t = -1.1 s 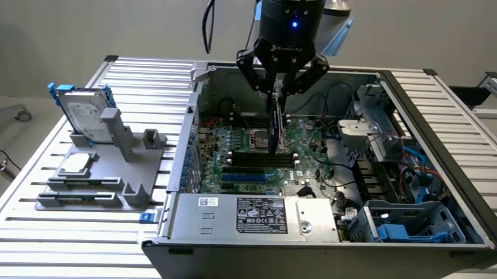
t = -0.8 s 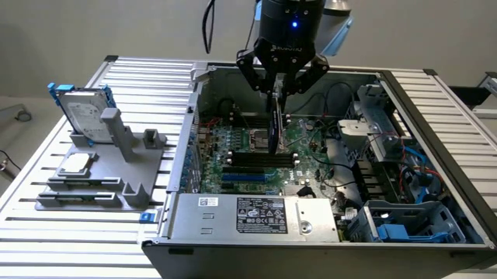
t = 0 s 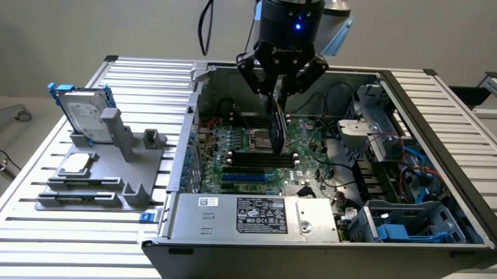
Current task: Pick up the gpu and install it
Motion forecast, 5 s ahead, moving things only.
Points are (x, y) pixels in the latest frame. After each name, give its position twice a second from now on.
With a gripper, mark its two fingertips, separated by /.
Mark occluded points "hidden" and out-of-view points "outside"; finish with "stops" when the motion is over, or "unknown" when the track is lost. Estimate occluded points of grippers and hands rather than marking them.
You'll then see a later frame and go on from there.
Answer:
gripper: (277, 109)/(268, 109) (277, 109)/(268, 110) (277, 110)/(268, 112) (277, 111)/(268, 113) (276, 112)/(268, 114) (276, 112)/(268, 115) (276, 113)/(268, 117) (275, 114)/(269, 118) (275, 115)/(269, 119) stops

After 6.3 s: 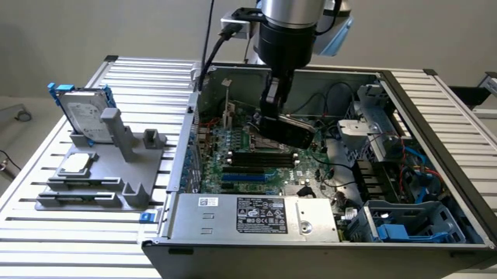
black graphics card: (276, 128) (276, 129) (275, 130) (275, 131) (274, 131) (271, 134) (265, 139) (260, 143) (257, 146) (255, 149) (253, 152)
gripper: (273, 119)/(271, 125) (272, 120)/(271, 126) (272, 121)/(271, 127) (271, 122)/(272, 128) (271, 124)/(272, 130) (269, 128)/(270, 135) (264, 132)/(265, 139) (256, 136)/(257, 143) (252, 140)/(252, 147) (251, 141)/(252, 148) (250, 144)/(251, 151)

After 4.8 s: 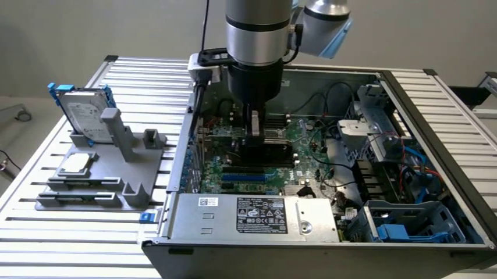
black graphics card: (254, 150) (252, 153) (251, 156) (250, 159) (249, 161) stops
gripper: (251, 142)/(251, 149) (250, 146)/(250, 153) (249, 150)/(250, 156) (249, 153)/(249, 160) (248, 155)/(249, 162) (248, 155)/(249, 162) (247, 157)/(248, 164) stops

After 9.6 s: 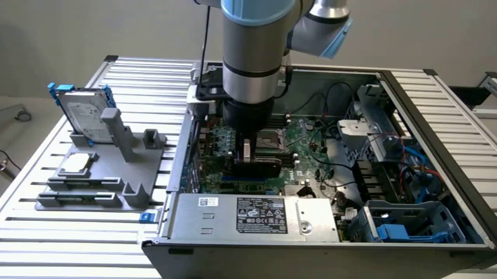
gripper: (243, 161)/(243, 168) (243, 162)/(243, 169) (243, 163)/(243, 170) (242, 164)/(243, 171) (242, 164)/(243, 171) (242, 160)/(243, 171) (242, 151)/(243, 170) (243, 144)/(244, 163) (243, 140)/(244, 155) (243, 143)/(244, 150) (243, 146)/(243, 146)

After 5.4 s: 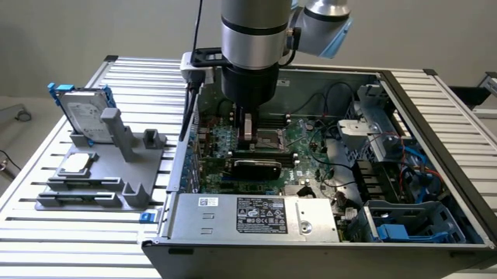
gripper: (243, 146)/(243, 146) (243, 146)/(243, 146) (243, 146)/(243, 146) (244, 146)/(244, 146) (244, 146)/(244, 147) (242, 150)/(242, 150) (241, 152)/(241, 152) (239, 153)/(239, 153) stops

